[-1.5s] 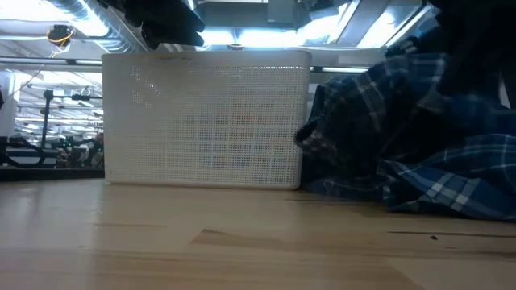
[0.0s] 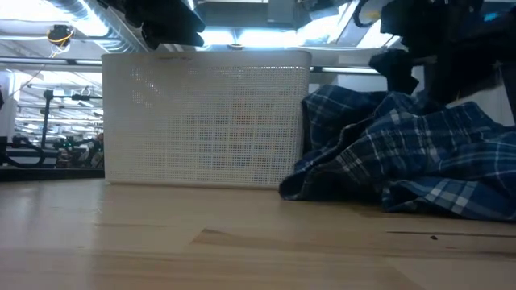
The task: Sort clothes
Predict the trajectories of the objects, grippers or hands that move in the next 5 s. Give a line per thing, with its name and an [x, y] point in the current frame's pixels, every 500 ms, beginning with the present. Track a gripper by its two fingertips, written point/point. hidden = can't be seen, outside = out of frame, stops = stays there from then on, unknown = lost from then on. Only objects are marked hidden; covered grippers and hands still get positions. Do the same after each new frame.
blue plaid shirt: [410, 153] [410, 155] [410, 157] [410, 158] [411, 159] [411, 160] [411, 163] [411, 167] [409, 171] [420, 172] [406, 129]
robot's right gripper: [426, 114]/[391, 113] [469, 92]/[412, 106] [503, 117]/[434, 113] [428, 143]/[396, 110] [397, 109]/[379, 76] [382, 127]/[365, 99] [375, 118]/[357, 100] [357, 156]/[334, 143] [370, 201]/[344, 187] [371, 191]/[367, 189] [366, 82]/[364, 81]

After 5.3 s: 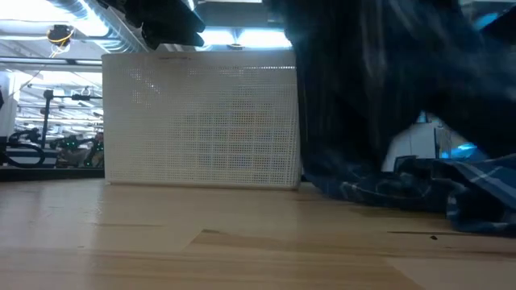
blue plaid shirt: [397, 103] [399, 105] [385, 111] [377, 126] [376, 126] [373, 124] [373, 124] [373, 124] [374, 125] [370, 122] [348, 106]
robot's right gripper: outside outside outside [228, 43]/[228, 42] [226, 80]/[226, 75] [257, 18]/[252, 12] [297, 2]/outside outside [462, 80]/[421, 70] [429, 208]/[396, 183] [349, 192]/[326, 169]

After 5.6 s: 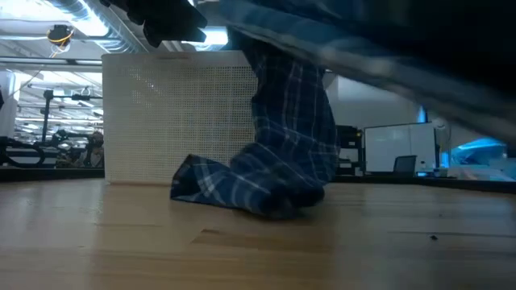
blue plaid shirt: [322, 85] [299, 90] [274, 112] [271, 122] [271, 122] [271, 122] [272, 122] [274, 122] [280, 120] [295, 100] [294, 55]
robot's left gripper: [206, 38]/[205, 26] [205, 39]/[205, 27] [205, 39]/[205, 27] [206, 38]/[205, 26] [208, 33]/[208, 21] [228, 40]/[230, 28] [212, 98]/[214, 86] [201, 175]/[203, 178] [208, 201]/[209, 203] [287, 111]/[287, 110] outside
robot's right gripper: [273, 11]/[258, 9] outside [263, 12]/[266, 8] [284, 47]/[279, 41] [368, 10]/[352, 7] [408, 75]/[391, 61] [415, 102]/[401, 85] [414, 103]/[401, 84] [414, 105]/[401, 86] [415, 106]/[401, 87] [416, 115]/[402, 95]

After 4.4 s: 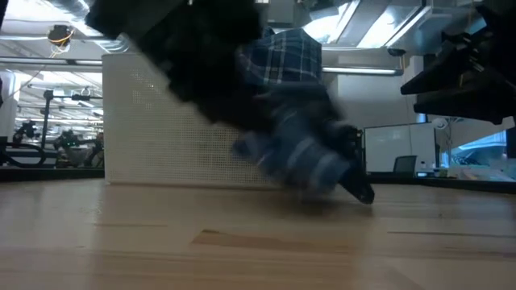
blue plaid shirt: [293, 112] [300, 52] [269, 65] [237, 78] [236, 81] [236, 81] [232, 88] [228, 95] [222, 100] hidden hidden
white perforated laundry basket: [206, 119] [206, 119] [206, 119] [206, 119] [206, 119] [206, 119] [203, 118] [199, 118] [192, 117] [184, 115] [184, 115]
robot's left gripper: [259, 146]/[259, 146] outside [214, 8]/[214, 8] [161, 78]/[162, 78] [143, 69]/[150, 68] [185, 14]/[194, 7] [250, 42]/[259, 37] [241, 106]/[249, 107] [237, 139]/[245, 142] [238, 82]/[245, 82] [225, 62]/[230, 58]
robot's right gripper: [415, 106]/[401, 87] [415, 110]/[402, 91] [415, 121]/[401, 100] stops

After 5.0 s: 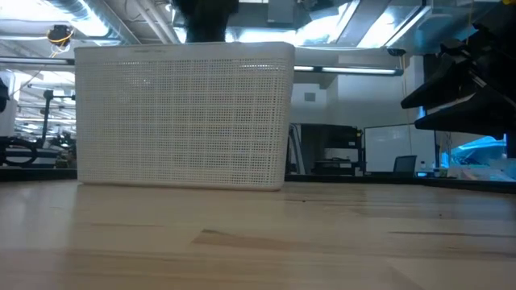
robot's left gripper: [225, 62]/[230, 58] [188, 133]/[193, 134] [206, 56]/[211, 51] [196, 1]/outside outside [169, 12]/[167, 9] [157, 16]/[157, 16] [145, 22]/[145, 22] [137, 17]/[137, 17] outside [124, 55]/[124, 55]
robot's right gripper: [416, 122]/[402, 101] [414, 121]/[402, 100] [419, 125]/[403, 105] [419, 125]/[404, 105] [416, 121]/[402, 102] [409, 96]/[398, 80] [375, 61]/[372, 58] [384, 72]/[383, 71] [396, 80]/[395, 80] stops

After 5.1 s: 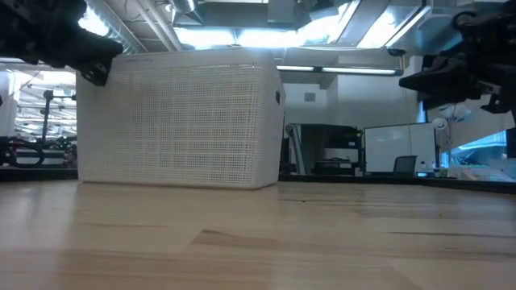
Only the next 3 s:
robot's left gripper: [123, 53]/[123, 53] [112, 51]/[112, 51] [121, 57]/[121, 57] stops

